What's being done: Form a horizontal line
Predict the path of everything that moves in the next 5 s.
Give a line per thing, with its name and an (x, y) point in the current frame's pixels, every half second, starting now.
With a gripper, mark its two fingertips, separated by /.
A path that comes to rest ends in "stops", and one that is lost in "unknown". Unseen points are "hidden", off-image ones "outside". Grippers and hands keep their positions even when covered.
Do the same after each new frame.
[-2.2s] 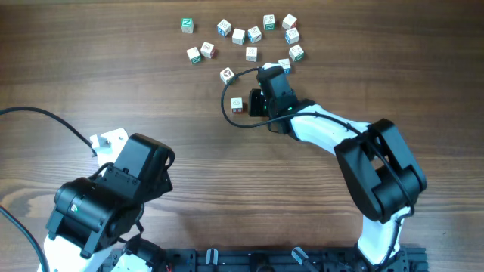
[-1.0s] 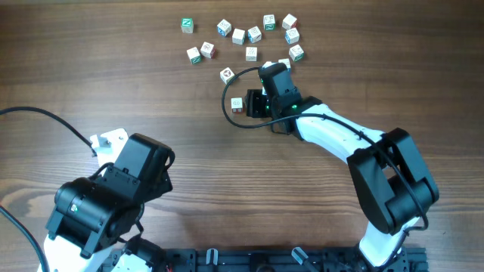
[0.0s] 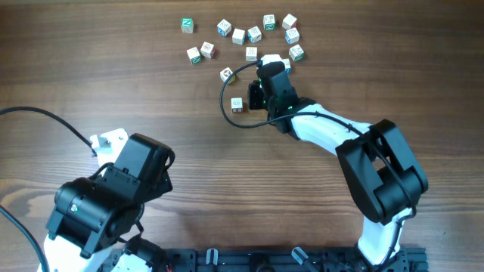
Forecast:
robot's left gripper: (105, 186)/(153, 170) (105, 186)/(153, 170) (105, 186)/(153, 170) (108, 181)/(155, 164) (140, 143)/(181, 124) (174, 118)/(175, 117) (213, 111)/(213, 111) (223, 102)/(223, 102) (232, 104)/(232, 104) (227, 103)/(228, 103) (227, 102)/(228, 102)
robot's right gripper: (254, 86)/(259, 86) (253, 95)/(257, 94) (262, 94)/(264, 94) (268, 100)/(270, 100) (258, 106)/(258, 106) (272, 100)/(272, 100) (271, 101)/(271, 101) (263, 95)/(264, 95) (264, 106)/(264, 106) (257, 114)/(257, 114) (258, 113)/(258, 113)

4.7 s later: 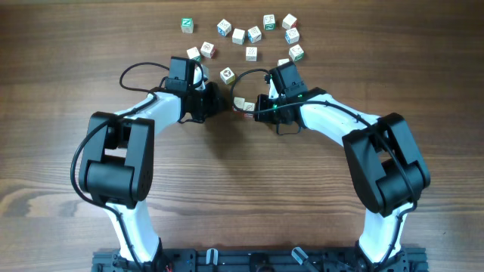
robot's right gripper: (258, 114)/(258, 114) (257, 112)/(257, 112) (256, 109)/(256, 109) (256, 106)/(256, 106) (258, 110)/(258, 110) (263, 120)/(263, 120) (256, 120)/(256, 120) (251, 120)/(251, 120) (250, 117)/(251, 117) (245, 117)/(245, 117) (246, 114)/(247, 114)

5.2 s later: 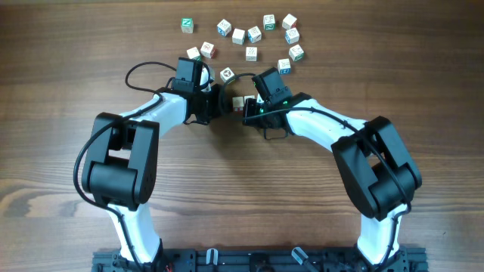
robot's right gripper: (250, 119)/(250, 119) (279, 101)/(279, 101) (269, 98)/(269, 98) (258, 103)/(259, 103) (257, 105)/(257, 105) (257, 105)/(257, 105) (267, 99)/(267, 99) (260, 80)/(261, 80) (249, 88)/(249, 88) (250, 90)/(250, 90) (250, 93)/(250, 93)

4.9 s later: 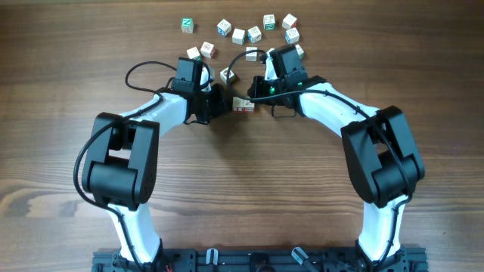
robot's left gripper: (231, 105)/(231, 105) (231, 105)/(231, 105) (231, 105)/(231, 105) (231, 105)/(231, 105) (231, 105)/(231, 105) (231, 105)/(231, 105) (231, 105)/(231, 105) (231, 105)/(231, 105) (226, 108)/(229, 107) (221, 111)/(222, 111) (220, 111)/(222, 110)
robot's right gripper: (250, 92)/(250, 92) (250, 93)/(250, 93) (264, 92)/(265, 92) (260, 105)/(260, 105) (258, 100)/(258, 101) (257, 99)/(257, 99) (257, 101)/(257, 101) (257, 102)/(258, 102) (275, 101)/(275, 101) (268, 99)/(268, 99) (261, 95)/(261, 95)

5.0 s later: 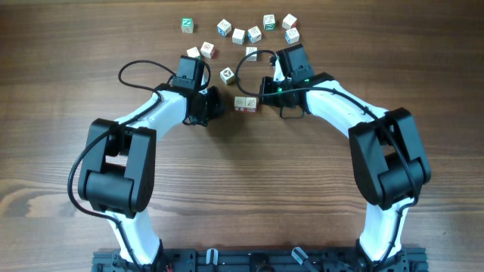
robot's right gripper: (261, 95)/(261, 95) (263, 87)/(267, 87) (273, 42)/(292, 42) (272, 51)/(291, 50) (277, 61)/(288, 60) (282, 68)/(290, 68) (283, 88)/(291, 89) (280, 90)/(289, 91) (273, 83)/(282, 84) (273, 90)/(281, 91) (266, 95)/(274, 96)

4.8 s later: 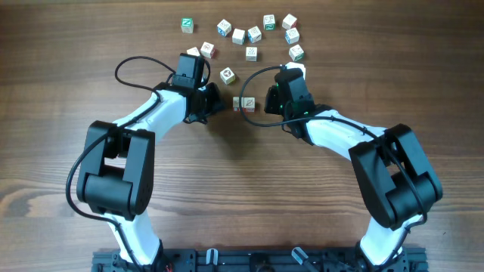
robot's left gripper: (212, 108)/(224, 102) (212, 108)/(224, 102) (212, 108)/(224, 102) (212, 107)/(222, 102) (213, 107)/(217, 105) (213, 106)/(215, 105) (221, 107)/(222, 106) (226, 108)/(228, 107) (228, 104)/(228, 104) stops
robot's right gripper: (271, 92)/(280, 94) (263, 101)/(272, 102) (262, 100)/(276, 102) (274, 85)/(280, 86) (285, 104)/(285, 104) (283, 106)/(283, 106) (275, 105)/(276, 105) (274, 104)/(275, 104) stops

